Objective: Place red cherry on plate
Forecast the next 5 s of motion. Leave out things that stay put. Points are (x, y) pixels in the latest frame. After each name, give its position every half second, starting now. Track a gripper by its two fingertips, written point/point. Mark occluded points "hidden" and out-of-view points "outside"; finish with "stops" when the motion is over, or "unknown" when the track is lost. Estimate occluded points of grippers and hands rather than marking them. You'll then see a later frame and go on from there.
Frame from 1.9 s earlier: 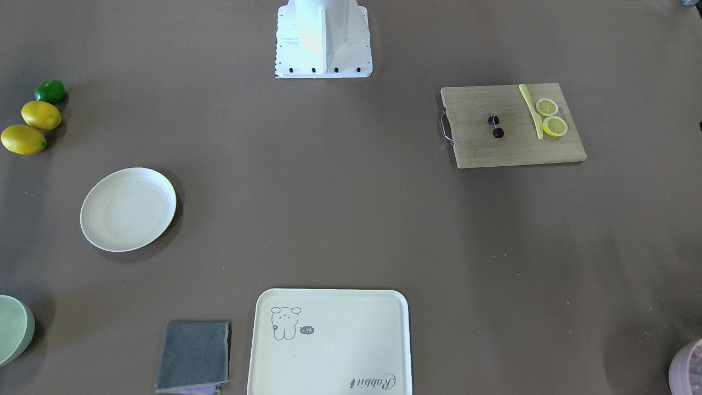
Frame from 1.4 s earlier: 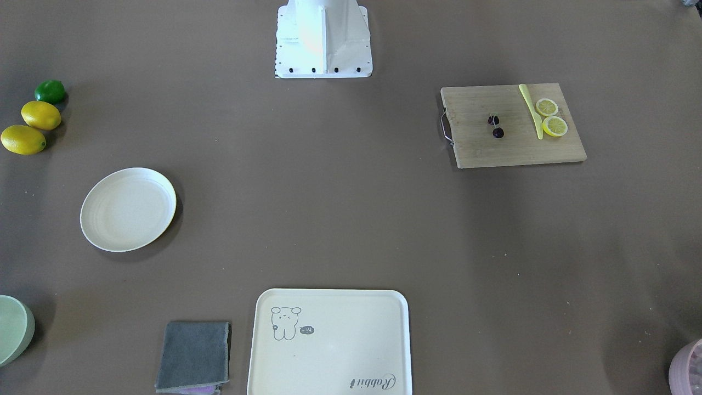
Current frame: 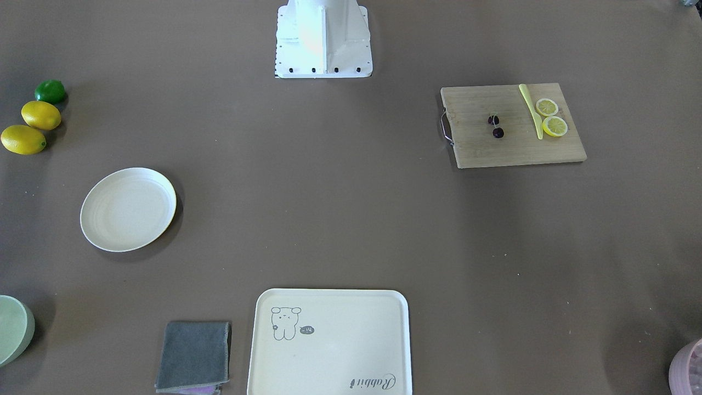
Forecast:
round white plate: (128, 210) (128, 210) (128, 210) (128, 210) (128, 210) (132, 209) (160, 200) (188, 192) (221, 180) (259, 164) (298, 149)
robot's left gripper: outside outside outside outside outside outside outside outside (662, 134)/(628, 132) (587, 130)/(559, 134) (532, 124)/(505, 128)
robot's right gripper: outside outside outside (39, 185)/outside (90, 207)/(53, 214) (99, 210)/(69, 216) (90, 212)/(87, 213) (111, 208)/(109, 209) (199, 170)/(198, 170) (258, 148)/(256, 148) (269, 143)/(268, 143)

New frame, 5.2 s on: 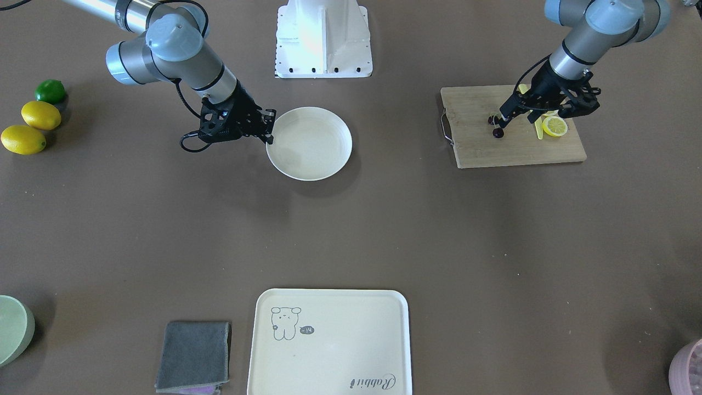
pair of dark red cherries: (496, 126) (496, 126) (496, 126) (495, 126) (486, 124) (454, 122) (403, 126) (352, 129) (322, 132) stops
robot's left gripper: (527, 123)/(500, 127) (518, 124)/(494, 129) (511, 129)/(488, 133) (501, 133)/(494, 134) (491, 129)/(486, 129) (422, 131)/(417, 131) (357, 130)/(351, 131) (329, 135)/(323, 136) (327, 137)/(314, 139) (377, 144)/(343, 148) (520, 162)/(480, 158)
robot's right gripper: (271, 142)/(270, 142) (278, 139)/(276, 139) (286, 136)/(271, 138) (292, 131)/(260, 137) (289, 131)/(257, 137) (250, 145)/(218, 148) (171, 156)/(137, 161) (120, 155)/(84, 161) (109, 155)/(73, 161) (93, 156)/(56, 163) (28, 159)/outside

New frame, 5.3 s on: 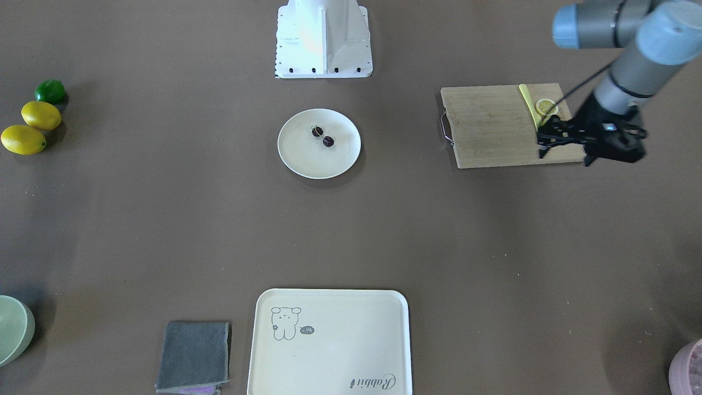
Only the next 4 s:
robot's left gripper: (622, 169)/(580, 159) outside outside outside stops

